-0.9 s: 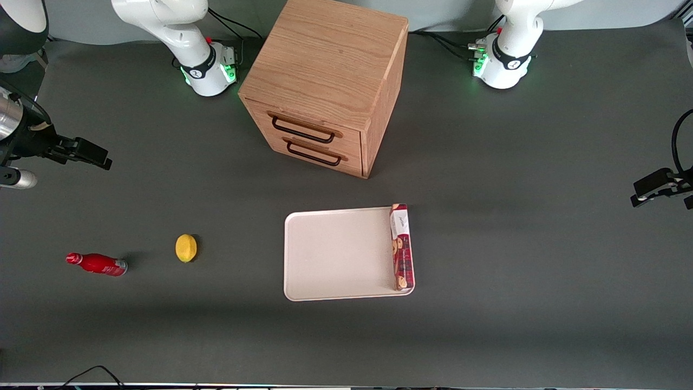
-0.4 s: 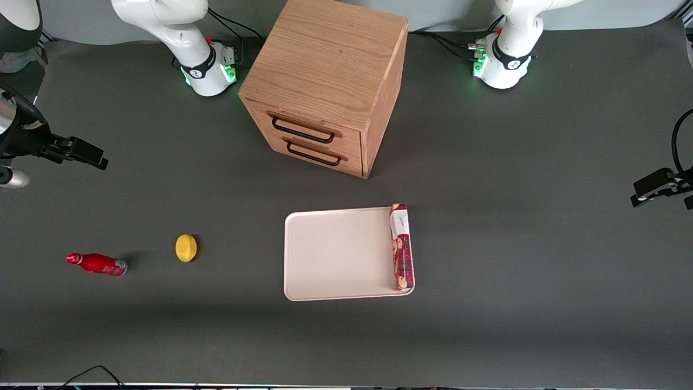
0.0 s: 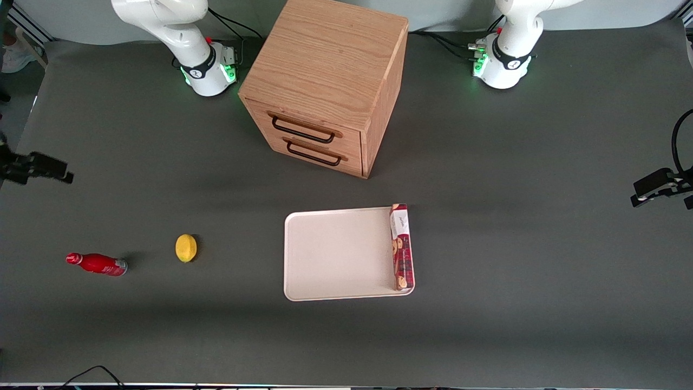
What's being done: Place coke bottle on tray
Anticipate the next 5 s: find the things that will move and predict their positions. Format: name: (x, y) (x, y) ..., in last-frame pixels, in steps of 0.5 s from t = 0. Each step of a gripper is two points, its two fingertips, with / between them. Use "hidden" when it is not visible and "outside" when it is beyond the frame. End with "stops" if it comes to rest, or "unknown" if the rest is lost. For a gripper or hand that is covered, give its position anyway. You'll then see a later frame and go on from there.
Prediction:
red coke bottle: (99, 263) (99, 263) (99, 263) (99, 263) (93, 260) (81, 252) (87, 233) (152, 205) (247, 218) (289, 235) (296, 239)
gripper: (29, 182)/(70, 181) (38, 260)/(77, 254) (65, 269)/(99, 264) (66, 264)/(94, 260) (73, 260)/(88, 258) (68, 258)/(80, 256) (35, 219)/(50, 214) (118, 190)/(133, 187) (236, 208)/(249, 209) (280, 229)/(291, 231) (279, 232)/(297, 236)

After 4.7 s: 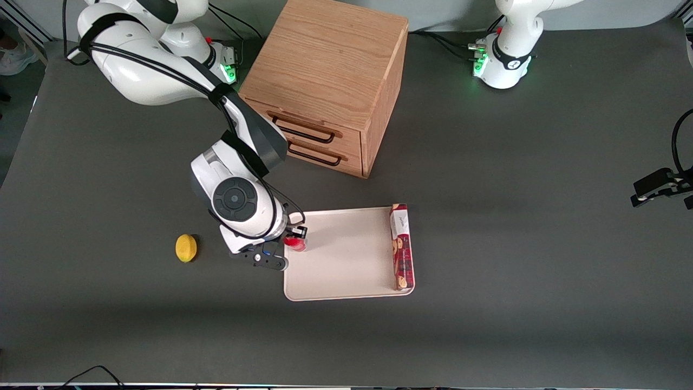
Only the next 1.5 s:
gripper: (281, 231)/(292, 234) (272, 232)/(299, 239) (195, 210)/(235, 218) (60, 156)/(103, 164)

